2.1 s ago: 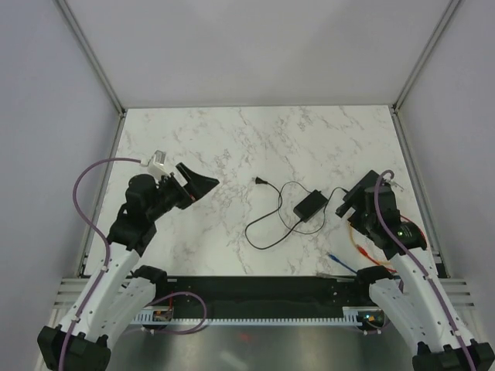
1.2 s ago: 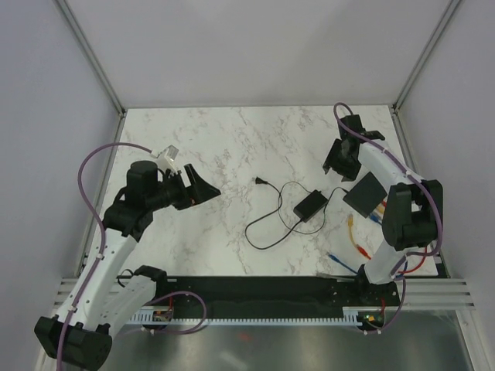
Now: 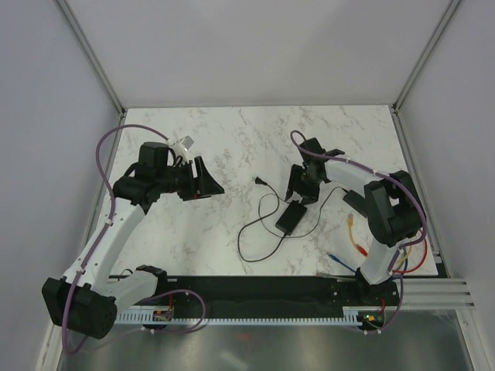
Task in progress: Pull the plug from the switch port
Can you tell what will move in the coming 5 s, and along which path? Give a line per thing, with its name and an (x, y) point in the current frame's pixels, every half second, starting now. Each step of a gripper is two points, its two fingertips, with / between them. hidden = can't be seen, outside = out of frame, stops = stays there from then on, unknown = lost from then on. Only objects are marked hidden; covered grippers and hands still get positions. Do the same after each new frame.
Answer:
black network switch: (369, 193) (369, 193) (369, 193) (369, 193) (367, 194) (345, 205) (342, 209) stops
black power adapter with cord: (291, 218) (288, 219) (288, 219) (288, 219) (288, 219) (288, 219) (288, 219) (288, 219) (288, 219) (284, 216) (269, 206)
yellow ethernet cable: (382, 240) (382, 240) (382, 240) (382, 240) (382, 240) (374, 243) stops
robot's left gripper: (211, 193)/(223, 190) (217, 195)/(229, 192) (216, 201)/(228, 201) (216, 205)/(228, 205) (217, 205)/(228, 206) (226, 206)/(236, 206) (268, 184)/(279, 187) (303, 194)/(309, 195) (311, 220)/(311, 220) (301, 218)/(301, 218) (294, 200)/(298, 202)
robot's right gripper: (287, 199)/(301, 203) (323, 174)/(344, 185) (375, 165)/(395, 178) (373, 169)/(393, 182) (363, 168)/(383, 180) (327, 173)/(346, 182) (334, 176)/(352, 185) (337, 197)/(355, 206) (337, 204)/(353, 212) (333, 204)/(349, 212) (333, 206)/(349, 213)

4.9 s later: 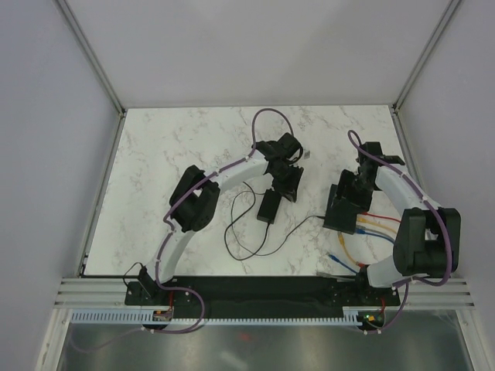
robot's left gripper: (292, 200)/(295, 201) (306, 206)/(314, 213) (315, 208)/(319, 215) (321, 206)/(326, 213) (315, 210)/(318, 219) (323, 209)/(324, 217) (321, 210)/(321, 216) (320, 208)/(320, 214) (323, 215)/(323, 220) (324, 218)/(324, 219) (325, 220)/(325, 221)
robot's right gripper: (333, 206)/(348, 213) (332, 202)/(348, 209) (331, 206)/(347, 214) (334, 207)/(350, 216) (336, 207)/(349, 218) (335, 204)/(346, 213) (334, 197)/(345, 206) (333, 195)/(343, 205) (333, 195)/(343, 204) (336, 196)/(343, 203) (333, 200)/(336, 203)

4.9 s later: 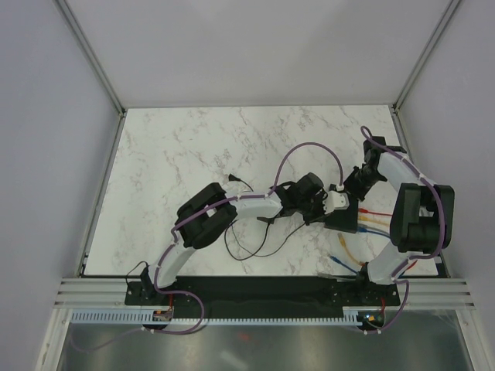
black network switch: (342, 209) (343, 209) (343, 209) (346, 210) (357, 211) stops
black power adapter with cord: (269, 206) (269, 206) (269, 206) (269, 206) (269, 206) (269, 206) (269, 206) (269, 206) (269, 206) (269, 206) (256, 201)
red ethernet cable: (391, 245) (393, 243) (394, 243) (397, 243) (408, 243) stops
yellow ethernet cable: (374, 245) (377, 244) (377, 244) (381, 245) (393, 246) stops
blue ethernet cable: (372, 259) (377, 259) (379, 259) (382, 259) (394, 260) stops
grey ethernet cable: (367, 260) (372, 260) (374, 260) (376, 260) (387, 260) stops
robot's left gripper: (325, 220)/(325, 221) (326, 222)/(326, 222) (327, 223)/(327, 223) (327, 224)/(327, 224) (323, 226)/(323, 226) (312, 222)/(312, 223) (292, 188)/(292, 188) (280, 184)/(282, 185) (278, 184)/(282, 186) (288, 206)/(290, 207) (276, 206)/(278, 207)
robot's right gripper: (335, 201)/(338, 204) (326, 206)/(326, 206) (326, 213)/(326, 213) (327, 215)/(327, 215) (333, 219)/(333, 219) (334, 218)/(334, 218) (335, 209)/(335, 209) stops

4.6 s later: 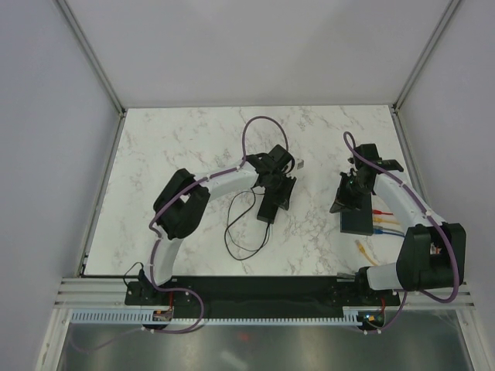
black network switch: (357, 211) (357, 211) (357, 211) (357, 211) (357, 211) (357, 211) (351, 207) (336, 198) (322, 189) stops
black power adapter with cord: (269, 206) (250, 198) (235, 192) stops
red ethernet cable: (408, 243) (408, 243) (408, 243) (408, 243) (408, 243) (408, 243) (401, 245) (383, 243) (363, 240) stops
yellow ethernet cable: (393, 246) (393, 246) (393, 246) (393, 246) (393, 246) (393, 246) (386, 247) (365, 245) (340, 241) stops
blue ethernet cable: (394, 260) (394, 260) (394, 260) (394, 260) (394, 260) (394, 260) (388, 260) (367, 259) (343, 257) stops
grey ethernet cable: (387, 260) (387, 260) (387, 260) (387, 260) (387, 260) (387, 260) (381, 260) (362, 259) (339, 257) stops
robot's left gripper: (285, 207)/(288, 208) (268, 202)/(271, 202) (256, 193)/(260, 194) (274, 189)/(292, 193) (259, 176)/(275, 178) (241, 169)/(261, 171) (242, 172)/(258, 172) (250, 178)/(266, 179) (267, 181)/(282, 183) (280, 186)/(294, 189) (291, 191)/(306, 195)
robot's right gripper: (331, 211)/(331, 211) (333, 211)/(333, 211) (334, 211)/(334, 211) (341, 202)/(352, 206) (364, 204)/(380, 213) (363, 217)/(378, 227) (358, 217)/(368, 225) (332, 204)/(339, 212) (324, 197)/(332, 204) (338, 202)/(348, 207) (326, 202)/(334, 207)

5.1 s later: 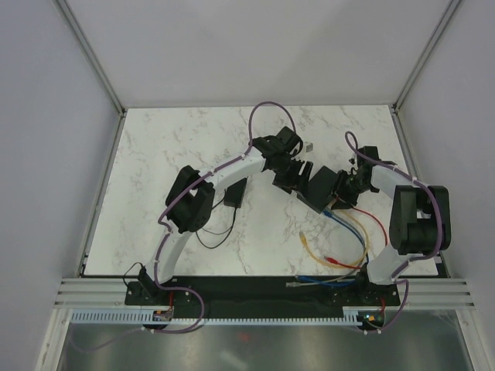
red ethernet cable: (361, 240) (350, 240) (343, 240) (343, 240) (343, 240) (343, 240) (343, 240) (343, 240) (343, 240) (343, 241) (344, 249)
yellow ethernet cable: (339, 241) (327, 240) (319, 240) stops
blue ethernet cable: (341, 257) (326, 256) (317, 255) stops
grey ethernet cable: (337, 257) (322, 257) (313, 257) stops
robot's left gripper: (291, 192)/(306, 196) (292, 188)/(305, 193) (304, 188)/(315, 191) (308, 193)/(319, 195) (308, 196)/(316, 197) (309, 198)/(316, 198) (309, 198)/(316, 198) (311, 199)/(317, 199) (313, 200)/(319, 199) (316, 203)/(321, 202) (318, 204)/(323, 203)
robot's right gripper: (323, 202)/(330, 207) (313, 192)/(318, 197) (344, 177)/(351, 182) (335, 194)/(340, 198) (332, 198)/(336, 201) (329, 196)/(333, 199) (327, 195)/(331, 198) (328, 196)/(329, 198) (328, 197)/(329, 198) (329, 197)/(330, 198) (334, 209)/(335, 210)

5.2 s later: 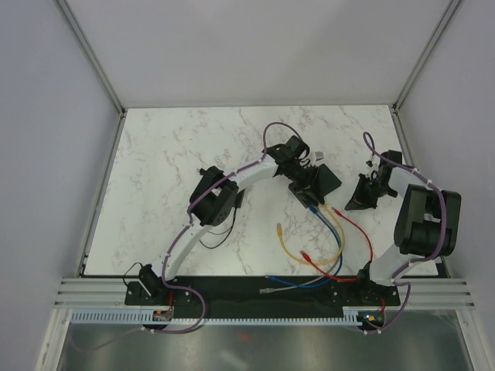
red ethernet cable: (345, 251) (345, 251) (345, 251) (345, 251) (346, 249) (345, 247) (344, 244) (329, 241) (311, 231) (300, 219) (300, 219)
robot's left gripper: (317, 204)/(323, 203) (296, 187)/(305, 185) (275, 192)/(284, 192) (265, 190)/(274, 189) (263, 190)/(272, 189) (261, 192)/(270, 190) (260, 191)/(269, 189) (258, 194)/(267, 192) (258, 193)/(266, 191) (261, 207)/(270, 206) (267, 218)/(276, 217)
robot's right gripper: (346, 208)/(346, 208) (353, 196)/(358, 199) (341, 207)/(351, 212) (341, 216)/(353, 218) (344, 220)/(352, 221) (344, 218)/(354, 218) (343, 213)/(353, 213) (347, 217)/(347, 217) (342, 206)/(342, 206) (329, 200)/(329, 200) (319, 196)/(320, 196)

